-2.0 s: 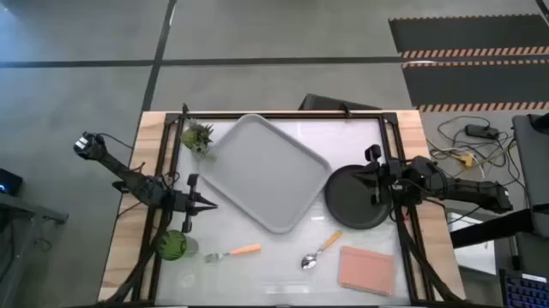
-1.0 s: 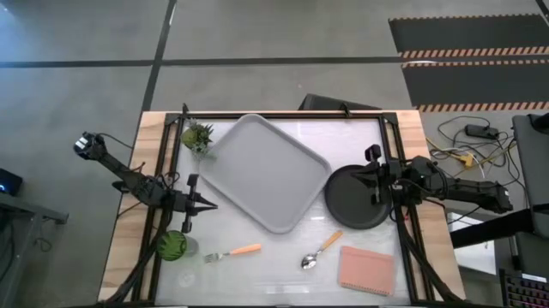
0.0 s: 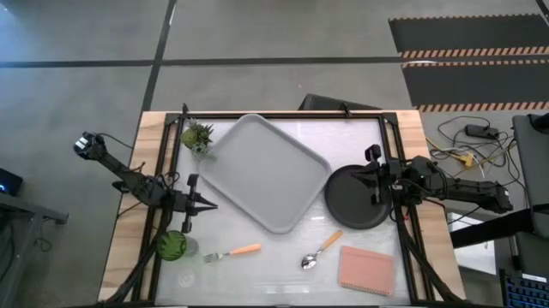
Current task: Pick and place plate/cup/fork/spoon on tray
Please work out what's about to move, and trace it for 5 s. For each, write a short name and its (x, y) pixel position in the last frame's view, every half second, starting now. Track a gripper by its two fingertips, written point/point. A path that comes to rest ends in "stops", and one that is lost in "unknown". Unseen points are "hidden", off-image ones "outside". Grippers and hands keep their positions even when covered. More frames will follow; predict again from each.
robot's left gripper: (218, 209)/(218, 209) (219, 204)/(219, 204) (212, 195)/(212, 195) (192, 182)/(192, 182) (196, 181)/(196, 181) (213, 192)/(213, 192) (221, 186)/(221, 186) (231, 190)/(231, 190) (203, 220)/(203, 220) (176, 225)/(176, 225) (171, 223)/(172, 229)
robot's right gripper: (345, 176)/(345, 176) (345, 176)/(345, 176) (345, 176)/(345, 176) (348, 169)/(348, 169) (342, 152)/(342, 152) (338, 145)/(338, 145) (331, 157)/(331, 157) (330, 161)/(330, 161) (331, 156)/(331, 156) stops

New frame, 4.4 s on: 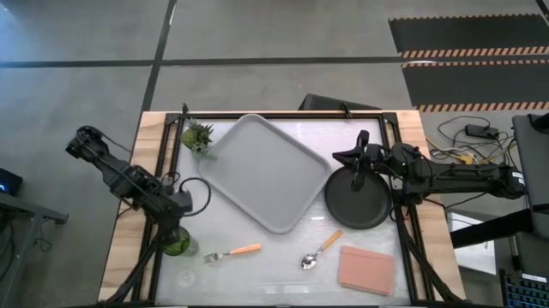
green translucent cup: (179, 242) (179, 242) (179, 242) (180, 242) (185, 242) (190, 241) (218, 206) (238, 181) (229, 157) (222, 166) (220, 167)
robot's left gripper: (178, 227)/(178, 227) (171, 225)/(172, 229) (172, 220)/(173, 230) (176, 220)/(177, 230) (174, 227)/(174, 228) (182, 226)/(182, 226) (207, 196)/(207, 196) (227, 169)/(227, 169) (219, 148)/(219, 148) (213, 155)/(213, 155) (210, 157)/(210, 157)

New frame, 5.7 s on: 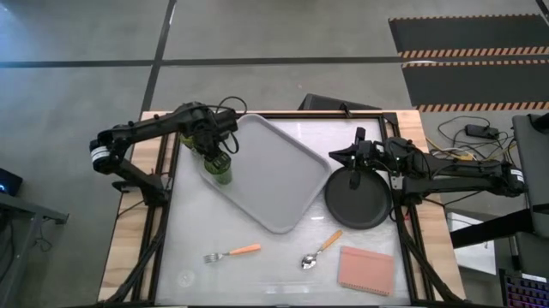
robot's left gripper: (208, 155)/(211, 158) (207, 153)/(210, 156) (205, 147)/(208, 151) (232, 149)/(233, 153) (234, 156)/(235, 161) (232, 159)/(233, 164) (230, 159)/(230, 164) (223, 159)/(223, 164) stops
robot's right gripper: (328, 154)/(328, 154) (328, 154)/(328, 154) (328, 155)/(328, 155) (320, 169)/(320, 169) (324, 201)/(324, 201) (344, 220)/(344, 220) (342, 219)/(342, 219) (340, 219)/(341, 216) (339, 223)/(342, 213) stops

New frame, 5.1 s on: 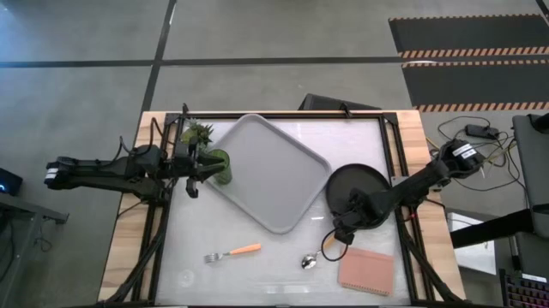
black round plate: (359, 196) (359, 194) (353, 190) (342, 181) (325, 172) (299, 165) (285, 173) stops
robot's right gripper: (339, 223)/(342, 215) (340, 220)/(340, 220) (342, 213)/(343, 213) (335, 207)/(335, 207) (319, 200)/(319, 200) (297, 197)/(297, 197) (287, 203)/(287, 203) (284, 205)/(284, 205) (282, 206)/(282, 206) (282, 206)/(282, 205) (289, 205)/(289, 200)

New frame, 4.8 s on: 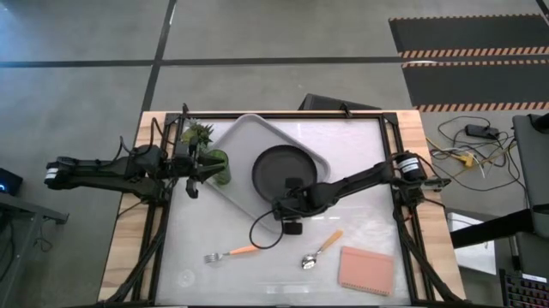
spoon with wooden handle: (321, 250) (321, 250) (321, 250) (321, 250) (321, 250) (321, 250) (321, 250) (321, 248) (311, 222) (299, 190) (288, 169)
robot's left gripper: (224, 161)/(224, 166) (224, 162)/(224, 167) (227, 167)/(227, 171) (236, 173)/(235, 178) (246, 181)/(245, 186) (244, 179)/(242, 184) (243, 180)/(242, 185) (243, 180)/(242, 185) (243, 180)/(242, 185) (242, 179)/(240, 184) (247, 166)/(248, 171)
robot's right gripper: (284, 208)/(284, 203) (291, 191)/(291, 191) (304, 202)/(304, 202) (322, 221)/(322, 221) (330, 239)/(329, 237) (328, 253)/(324, 243) (327, 253)/(324, 245) (325, 250)/(324, 248) (321, 238)/(320, 236) (311, 199)/(311, 198) (283, 169)/(283, 167)

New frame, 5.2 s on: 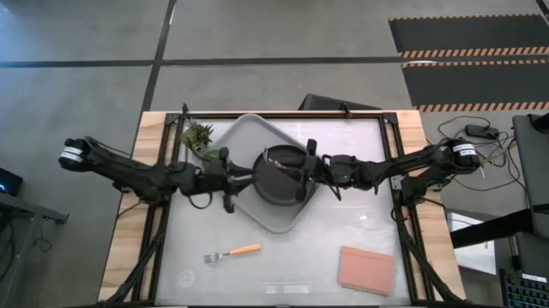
spoon with wooden handle: (285, 166) (286, 165) (282, 171) (282, 173) (274, 180) (263, 200) (256, 220) (257, 219) (260, 218) stops
robot's left gripper: (257, 172)/(258, 177) (268, 173)/(270, 179) (271, 167)/(277, 182) (274, 171)/(277, 181) (274, 177)/(275, 179) (264, 218)/(263, 221) (256, 229)/(255, 232) (256, 229)/(254, 232) (257, 227)/(255, 230) (258, 224)/(255, 229) (244, 199)/(242, 206)
robot's right gripper: (278, 165)/(278, 164) (277, 165)/(278, 163) (271, 171)/(272, 169) (269, 170)/(269, 168) (268, 174)/(269, 167) (278, 203)/(274, 189) (278, 208)/(271, 192) (266, 217)/(257, 203) (257, 216)/(255, 213) (257, 214)/(257, 214) (258, 168)/(258, 168)

